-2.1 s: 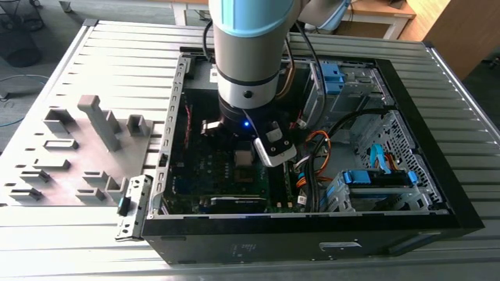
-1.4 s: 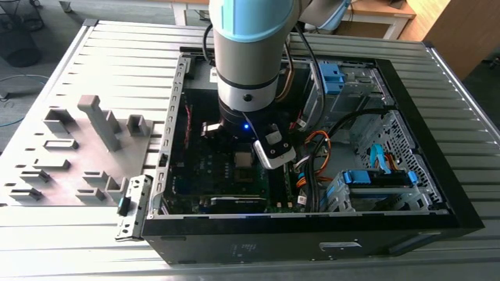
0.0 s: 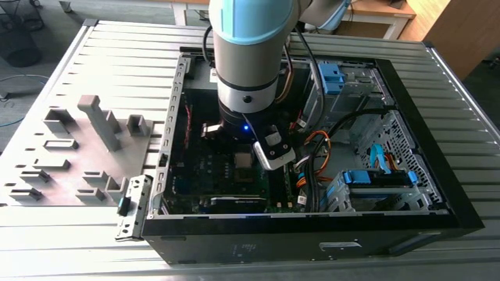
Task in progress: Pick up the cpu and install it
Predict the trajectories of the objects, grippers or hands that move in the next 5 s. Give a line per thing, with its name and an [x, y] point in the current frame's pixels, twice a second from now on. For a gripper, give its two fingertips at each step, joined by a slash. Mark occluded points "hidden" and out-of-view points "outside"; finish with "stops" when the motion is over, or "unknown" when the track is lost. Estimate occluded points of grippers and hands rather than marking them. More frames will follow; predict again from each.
square silver CPU: [243, 160] [243, 161] [243, 162] [243, 164] [243, 164] [243, 165] [243, 166] [242, 168] stops
gripper: [257, 162]/[237, 162] [257, 164]/[237, 164] [257, 165]/[237, 166] [257, 166]/[237, 167] [257, 166]/[237, 167] [257, 167]/[237, 168] [257, 168]/[237, 169] [257, 170]/[237, 170] stops

